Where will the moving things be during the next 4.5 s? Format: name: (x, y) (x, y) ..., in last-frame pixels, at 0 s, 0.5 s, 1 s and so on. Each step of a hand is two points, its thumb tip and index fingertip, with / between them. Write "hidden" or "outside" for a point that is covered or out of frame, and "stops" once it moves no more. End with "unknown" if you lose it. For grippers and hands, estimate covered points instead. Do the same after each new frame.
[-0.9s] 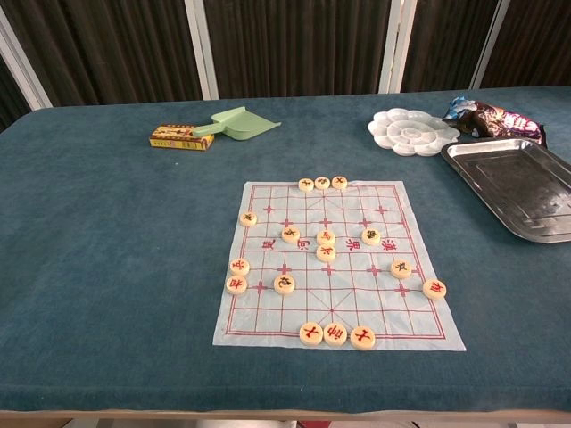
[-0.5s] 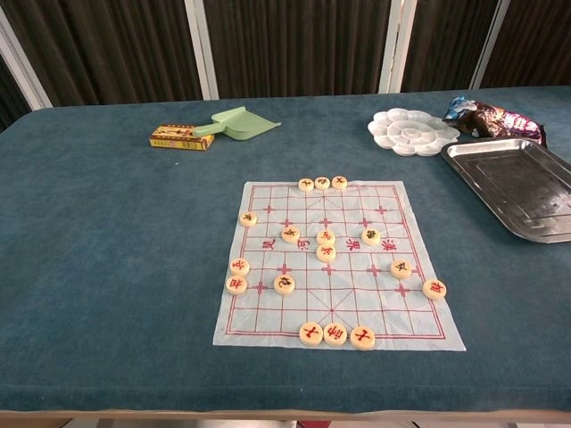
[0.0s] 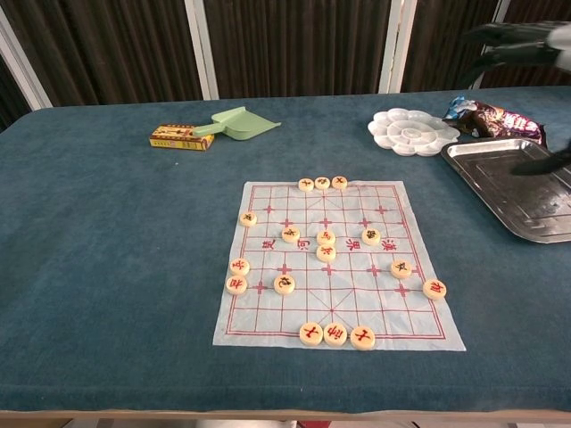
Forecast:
round red horse chess piece: (326, 237) (326, 237) (326, 237) (326, 237) (326, 237) (327, 236) (337, 205) (352, 195) (347, 203) (344, 207)
silver robot hand: (513, 170)/(458, 86) (382, 175)/(360, 147) (360, 214)/(340, 190) (342, 237)/(324, 216) (332, 244)/(318, 227) (330, 245)/(320, 229) (341, 215)/(330, 197) (354, 205)/(346, 188) (350, 211)/(342, 196) (347, 208)/(330, 188)

